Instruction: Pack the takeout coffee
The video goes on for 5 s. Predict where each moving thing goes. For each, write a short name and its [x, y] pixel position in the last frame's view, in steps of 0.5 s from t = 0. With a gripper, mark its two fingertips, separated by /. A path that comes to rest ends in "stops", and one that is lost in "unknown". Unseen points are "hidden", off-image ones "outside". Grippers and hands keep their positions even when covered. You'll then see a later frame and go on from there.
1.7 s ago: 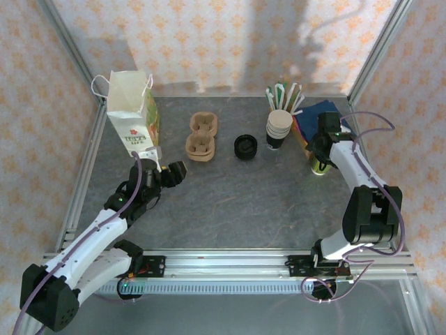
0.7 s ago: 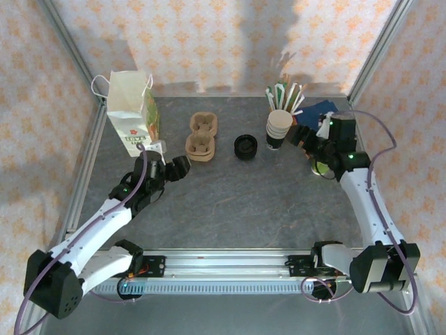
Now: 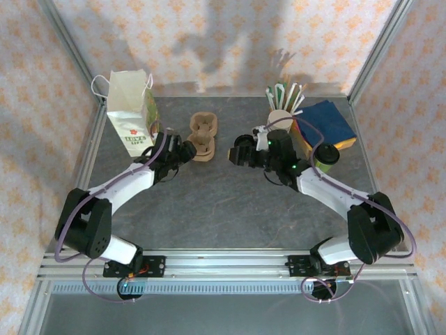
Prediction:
brown pulp cup carrier: [201, 135] [201, 135] [201, 135] [202, 133] [204, 130] [204, 122] [204, 124] [210, 148] [214, 160] stops
robot's left gripper: [181, 155]/[191, 148] [183, 151]/[192, 145] [185, 150]/[192, 144] [188, 146]/[193, 142] [191, 140]/[191, 140] [190, 131]/[190, 131] [185, 131]/[185, 131] [190, 155]/[190, 155] [194, 161]/[194, 161] stops
robot's right gripper: [229, 153]/[244, 153] [228, 162]/[244, 161] [229, 159]/[245, 158] [229, 161]/[245, 160] [229, 161]/[245, 160] [229, 160]/[245, 159] [227, 148]/[243, 144] [212, 150]/[230, 140] [214, 163]/[231, 152] stops

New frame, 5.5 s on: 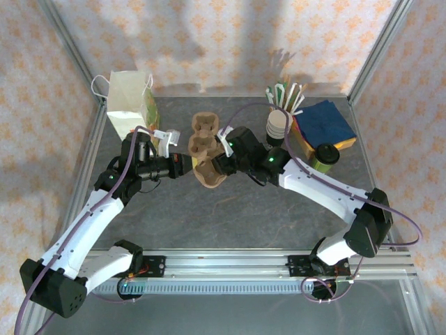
white printed paper bag: [134, 112] [134, 112] [134, 112] [134, 112] [134, 112] [134, 112] [134, 112] [134, 112] [135, 117] [144, 134] [159, 152]
brown pulp cup carrier: [215, 161] [215, 161] [216, 161] [222, 166] [227, 172] [228, 175] [229, 177] [229, 177] [230, 178] [232, 178] [239, 176]
robot's left gripper: [196, 161]/[196, 161] [196, 161]/[196, 161] [196, 160]/[196, 160] [186, 153]/[195, 153] [116, 91]/[134, 86] [87, 97]/[103, 90] [98, 98]/[110, 93] [106, 100]/[112, 98] [109, 102]/[110, 102] [122, 129]/[122, 129] [128, 148]/[128, 148]
robot's right gripper: [216, 161]/[226, 154] [215, 162]/[227, 155] [217, 160]/[225, 155] [222, 163]/[230, 159] [227, 173]/[235, 168] [227, 175]/[235, 170] [228, 177]/[235, 172] [228, 177]/[235, 172] [228, 178]/[236, 173] [229, 178]/[237, 173] [236, 178]/[244, 173]

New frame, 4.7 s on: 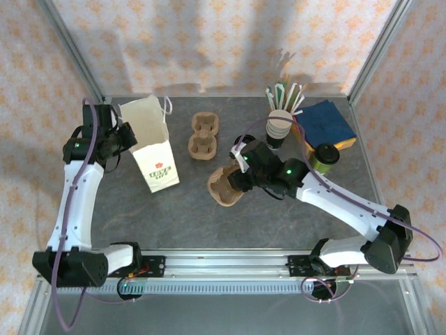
white printed paper bag: [151, 143] [165, 158] [180, 174] [203, 178] [216, 180] [222, 184] stops
brown pulp cup carrier: [234, 178] [242, 175] [250, 172] [248, 163] [234, 159] [226, 169] [229, 172] stops
robot's left gripper: [128, 137]/[128, 137] [132, 156]/[133, 156] [157, 169]/[157, 169] [188, 170]/[189, 170] [199, 169]/[199, 169] [203, 172]/[203, 172] [205, 173]/[205, 173] stops
robot's right gripper: [232, 178]/[239, 174] [239, 178]/[247, 173] [246, 173]/[254, 168] [248, 163]/[256, 158] [223, 158]/[230, 153] [218, 169]/[223, 163] [225, 172]/[231, 166] [227, 173]/[234, 166] [227, 175]/[233, 169] [229, 177]/[235, 171] [231, 173]/[237, 167]

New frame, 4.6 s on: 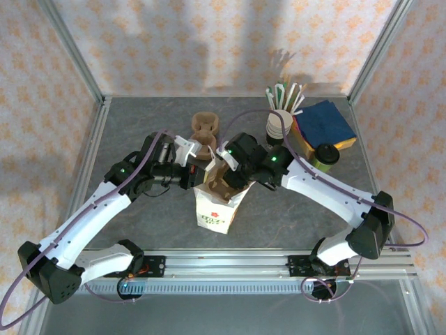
brown pulp cup carrier: [229, 175] [230, 173] [231, 170] [232, 170] [231, 174] [229, 176] [229, 178] [228, 181] [227, 183] stops
robot's right gripper: [230, 177]/[236, 171] [231, 172]/[238, 166] [234, 164]/[241, 158] [235, 167]/[242, 161] [230, 176]/[236, 169] [226, 180]/[232, 173] [225, 189]/[231, 182] [223, 189]/[229, 183] [221, 192]/[226, 185] [222, 193]/[228, 186] [223, 194]/[230, 186]

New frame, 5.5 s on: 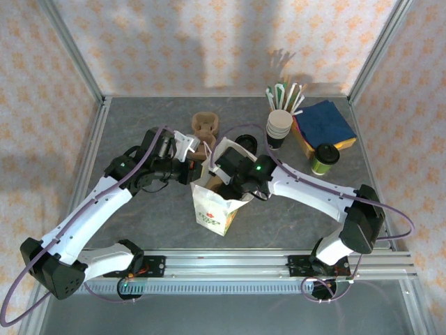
white printed paper bag: [224, 185] [224, 184] [223, 183] [223, 183] [223, 182] [222, 183] [221, 184] [222, 187] [227, 194] [226, 194] [224, 185]
robot's left gripper: [202, 170]/[203, 170] [202, 170]/[203, 170] [202, 169]/[203, 169] [203, 169]/[203, 169] [191, 153]/[206, 156] [172, 136]/[190, 140] [173, 142]/[191, 145] [169, 136]/[187, 139] [164, 131]/[182, 134] [166, 131]/[183, 134] [199, 145]/[212, 148]
robot's right gripper: [224, 194]/[231, 187] [221, 197]/[232, 183] [217, 190]/[232, 175] [209, 170]/[228, 160] [241, 145]/[264, 149] [248, 158]/[265, 165] [245, 168]/[250, 170] [243, 164]/[244, 164] [245, 167]/[245, 167] [245, 166]/[246, 166] [246, 161]/[246, 161]

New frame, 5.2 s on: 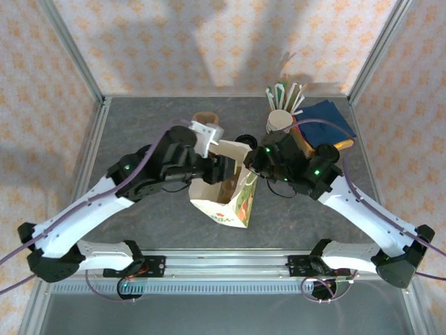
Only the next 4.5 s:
brown pulp cup carrier: [228, 189] [229, 191] [229, 193] [229, 193] [229, 195] stops
robot's left gripper: [224, 159]/[235, 163] [231, 180]/[237, 182] [233, 191]/[236, 192] [231, 192]/[234, 193] [233, 197]/[235, 198] [235, 200]/[237, 201] [235, 203]/[238, 204] [236, 203]/[238, 204] [230, 197]/[232, 197] [235, 192]/[238, 193]
robot's right gripper: [247, 160]/[248, 160] [251, 160]/[251, 161] [254, 163]/[255, 163] [254, 163]/[255, 163] [255, 164]/[255, 164] [256, 164]/[256, 164] [256, 164]/[256, 164] [255, 164]/[255, 164] [256, 161]/[256, 161] [256, 165]/[256, 165]

